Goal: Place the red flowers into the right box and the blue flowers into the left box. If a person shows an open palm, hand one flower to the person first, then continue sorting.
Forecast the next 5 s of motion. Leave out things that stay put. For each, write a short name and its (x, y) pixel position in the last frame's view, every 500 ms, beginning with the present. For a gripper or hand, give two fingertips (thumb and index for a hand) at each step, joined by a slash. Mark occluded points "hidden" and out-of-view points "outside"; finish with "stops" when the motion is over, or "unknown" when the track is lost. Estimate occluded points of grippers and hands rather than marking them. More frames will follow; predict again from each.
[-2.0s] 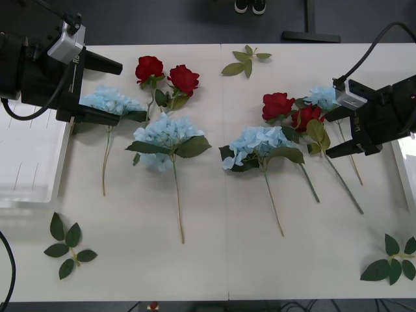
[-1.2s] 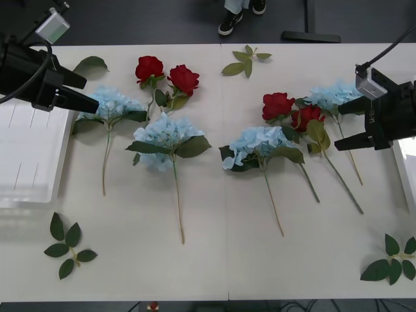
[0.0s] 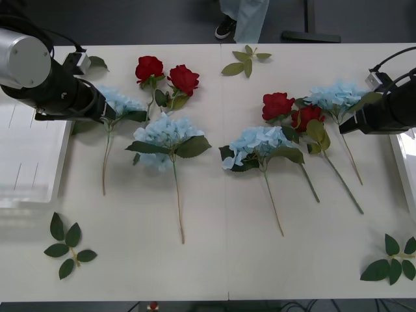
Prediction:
blue hydrangea: (109, 122) (109, 122) (109, 122) (109, 122) (109, 122) (107, 123) (104, 123) (88, 103) (35, 73) (2, 84) (11, 113)
blue hydrangea: (341, 114) (341, 114) (340, 114) (339, 114) (344, 111) (371, 86) (367, 51) (335, 31) (277, 28) (219, 20) (208, 16)
hand on the left: outside outside outside (169, 10)/(168, 14) outside (184, 8)/(184, 13) (183, 5)/(182, 9) (184, 4)/(183, 7) (183, 3)/(182, 6) (184, 1)/(182, 5) (187, 1)/(192, 4)
robot's left gripper: (112, 115)/(76, 115) (102, 124)/(67, 125) (113, 140)/(80, 142) (120, 146)/(87, 148) (122, 144)/(90, 147) (114, 144)/(96, 146) (105, 145)/(105, 145) (92, 130)/(92, 130) (25, 98)/(25, 98) outside outside
robot's right gripper: (343, 129)/(374, 129) (333, 146)/(363, 142) (325, 145)/(355, 142) (337, 141)/(341, 141) (343, 145)/(343, 145) (399, 115)/(399, 114) (374, 82)/(375, 82) (340, 43)/(340, 43) (259, 54)/(259, 54) (208, 45)/(208, 45) (198, 41)/(198, 41)

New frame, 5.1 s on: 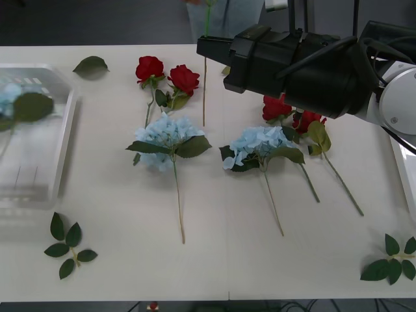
blue hydrangea: (13, 118) (21, 126) stops
blue hydrangea: (207, 16) (207, 16) (207, 16) (212, 20) (242, 27) (278, 6) hidden hidden hidden hidden hidden
hand on the left: (187, 1)/(194, 4) (158, 6)/(176, 8) (139, 17)/(173, 52) (147, 29)/(180, 63) (149, 39)/(179, 73) (156, 38)/(185, 71) outside outside outside outside outside
robot's left gripper: outside (14, 135)/outside (27, 130)/outside (29, 130)/outside (29, 130)/outside (29, 130)/outside (29, 130)/outside (29, 130)/outside (29, 130)/outside (29, 130)/outside (29, 134)/outside
robot's right gripper: (198, 41)/(198, 41) (198, 41)/(198, 41) (198, 41)/(198, 41) (198, 41)/(198, 41) (234, 53)/(234, 53) outside outside outside outside outside outside

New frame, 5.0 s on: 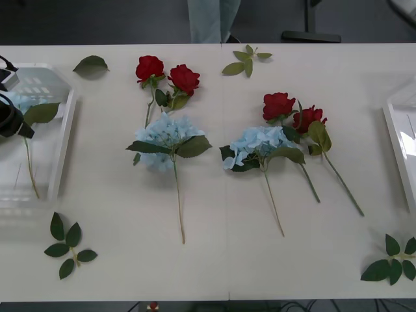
red rose: (150, 91) (150, 91) (150, 91) (150, 91) (150, 91) (150, 91) (150, 91) (150, 91) (147, 91) (144, 92) (140, 92)
robot's left gripper: (29, 134)/outside (63, 116)/(28, 112) (126, 99)/(92, 102) (142, 93)/(107, 94) (146, 102)/(113, 104) (147, 108)/(114, 110) (156, 118)/(124, 117) (152, 123)/(119, 122) (151, 125)/(120, 123) (137, 126)/(135, 126) (136, 127)/(136, 127)
robot's right gripper: outside (326, 38)/(348, 41) (337, 144)/(361, 129) (339, 162)/(365, 146) (325, 166)/(351, 151) (318, 169)/(344, 154) (318, 169)/(340, 156) (325, 160)/(326, 159) (348, 157)/(348, 157) outside outside

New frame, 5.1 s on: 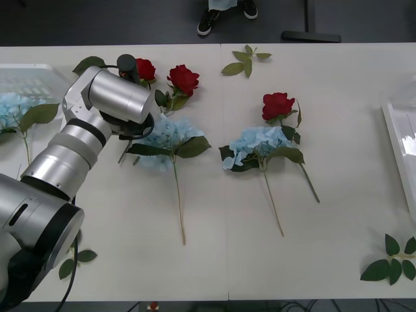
red rose: (140, 92) (123, 94) (124, 97) (124, 97) (124, 97) (124, 97) (124, 97) (124, 97) (120, 97) (112, 96) (106, 95)
blue hydrangea: (261, 161) (261, 161) (261, 161) (261, 161) (261, 161) (261, 161) (261, 161) (261, 161) (259, 160) (256, 158) (254, 157)
robot's left gripper: (134, 129)/(133, 129) (93, 113)/(92, 113) (39, 122)/(38, 121) (72, 110)/(39, 107) (113, 115)/(76, 110) (137, 116)/(103, 110) (135, 123)/(102, 118) (132, 123)/(99, 120) (120, 124)/(105, 123) (114, 127)/(113, 127) (101, 120)/(100, 120)
robot's right gripper: outside outside outside outside outside (381, 115)/(406, 111) (350, 142)/(377, 138) (322, 163)/(346, 155) (293, 151)/(316, 143) (285, 151)/(306, 144) (292, 149)/(292, 149)

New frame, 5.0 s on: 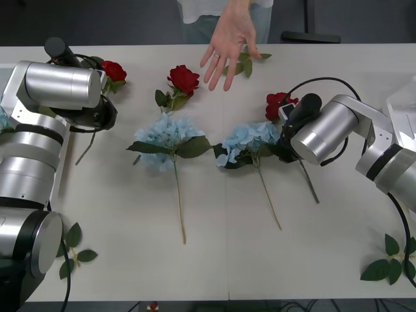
red rose: (106, 95) (106, 94) (106, 94) (107, 94) (108, 94) (108, 94) (108, 94) (110, 94) (113, 94) (136, 71) (159, 48)
red rose: (289, 131) (314, 118) (361, 63) (354, 5) hidden hidden hidden hidden hidden hidden hidden
hand on the right: (260, 58)/(226, 90) (262, 63)/(230, 92) (274, 62)/(242, 90) (292, 55)/(261, 84) (289, 29)/(270, 48) outside outside outside outside outside outside
robot's left gripper: (101, 120)/(100, 120) (100, 118)/(99, 118) (100, 119)/(99, 119) (101, 119)/(101, 119) (102, 119)/(102, 119) (101, 118)/(100, 118) (101, 118)/(100, 118) (103, 118)/(102, 118) (106, 118)/(106, 118) (117, 111)/(116, 111) (150, 81)/(150, 81)
robot's right gripper: (292, 149)/(292, 149) (307, 150)/(308, 149) (373, 69)/(374, 69) outside outside outside outside outside outside outside (338, 43)/(369, 42)

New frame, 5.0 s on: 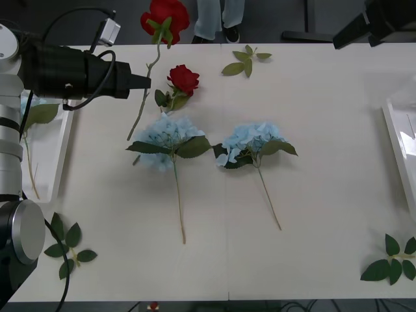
red rose: (159, 48) (197, 43) (236, 38) (260, 39) (274, 44) (286, 48) (287, 46) (290, 45) hidden hidden hidden
robot's left gripper: (150, 81)/(150, 81) (184, 45)/(184, 45) (227, 57)/(227, 56) (266, 77)/(265, 77) (274, 81)/(274, 81) (274, 81)/(274, 81) (274, 80)/(274, 80) (283, 83)/(268, 77) (280, 85)/(260, 76) (217, 95)/(195, 89) (185, 102)/(155, 91)
robot's right gripper: (338, 43)/(369, 42) (357, 88)/(364, 89) (303, 109)/(312, 101) (263, 101)/(275, 101) (243, 109)/(258, 109) (250, 108)/(252, 108) (249, 107)/(250, 107) (251, 103)/(251, 103) (298, 96)/(298, 96) outside outside

